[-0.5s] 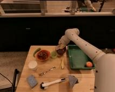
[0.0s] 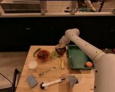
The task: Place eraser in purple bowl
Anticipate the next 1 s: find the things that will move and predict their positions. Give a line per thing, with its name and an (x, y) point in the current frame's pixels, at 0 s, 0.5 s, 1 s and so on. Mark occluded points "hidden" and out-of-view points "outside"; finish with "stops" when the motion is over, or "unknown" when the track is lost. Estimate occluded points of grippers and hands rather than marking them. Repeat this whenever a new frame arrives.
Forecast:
pale rectangular eraser: (59, 47) (60, 48) (60, 49)

